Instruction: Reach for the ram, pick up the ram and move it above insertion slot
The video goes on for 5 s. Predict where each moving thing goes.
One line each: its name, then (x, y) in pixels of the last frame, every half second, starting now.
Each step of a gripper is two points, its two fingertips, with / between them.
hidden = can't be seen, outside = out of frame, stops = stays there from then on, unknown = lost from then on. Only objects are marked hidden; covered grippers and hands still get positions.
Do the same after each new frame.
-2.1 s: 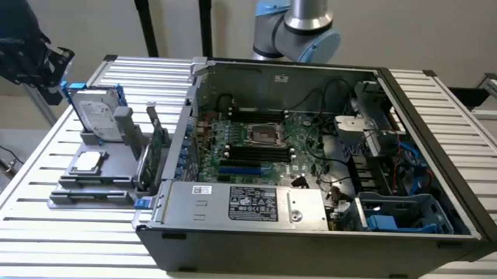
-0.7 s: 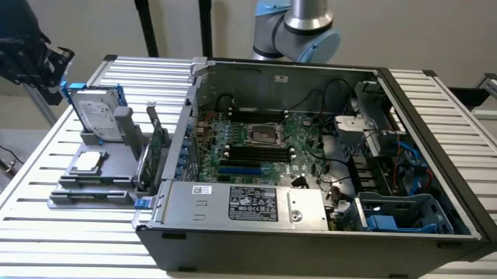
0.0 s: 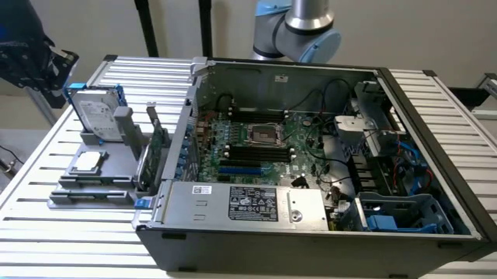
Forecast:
black two-finger gripper: (57, 107)/(61, 104) (58, 113)/(62, 110) (59, 120)/(63, 117) (60, 126)/(65, 123) (61, 133)/(66, 129) (63, 137)/(67, 134) stops

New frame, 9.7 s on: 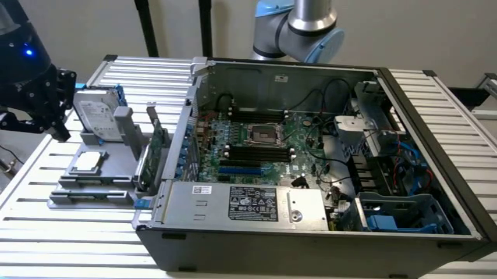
black two-finger gripper: (62, 141)/(67, 137) (62, 141)/(67, 137) (60, 142)/(67, 136) (59, 143)/(68, 135) (61, 147)/(70, 137) (62, 151)/(73, 138) (64, 154)/(75, 141) (66, 158)/(77, 145) (68, 163)/(79, 150) (70, 168)/(81, 155) (73, 173)/(83, 159)

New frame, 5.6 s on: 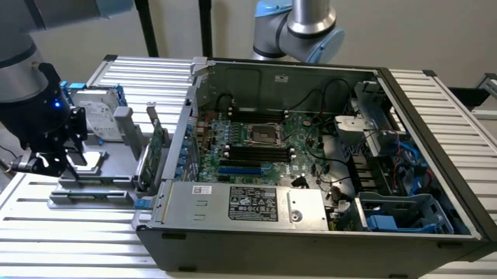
black two-finger gripper: (75, 180)/(85, 165) (78, 184)/(87, 169) (81, 188)/(89, 173) (83, 190)/(91, 176) (85, 193)/(93, 179) (87, 195)/(95, 181) (89, 197)/(97, 183) (91, 200)/(99, 186) (93, 200)/(100, 188) stops

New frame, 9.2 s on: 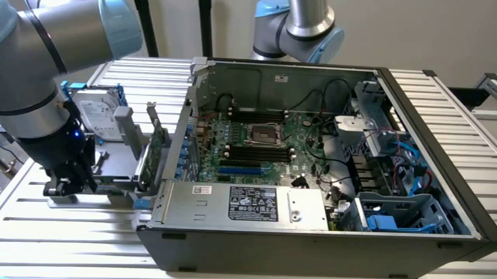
green RAM stick: (85, 189) (82, 184) (78, 178) (74, 172) (70, 163) (68, 153) (67, 143) (70, 133) (75, 124) (87, 120) (100, 117)
black two-finger gripper: (93, 191)/(96, 187) (88, 186)/(91, 181) (83, 181)/(86, 175) (78, 174)/(81, 169) (73, 166)/(77, 160) (72, 156)/(76, 151) (73, 146)/(77, 141) (75, 136)/(80, 130) (80, 127)/(85, 122) (92, 123)/(97, 117) (106, 120)/(110, 114)

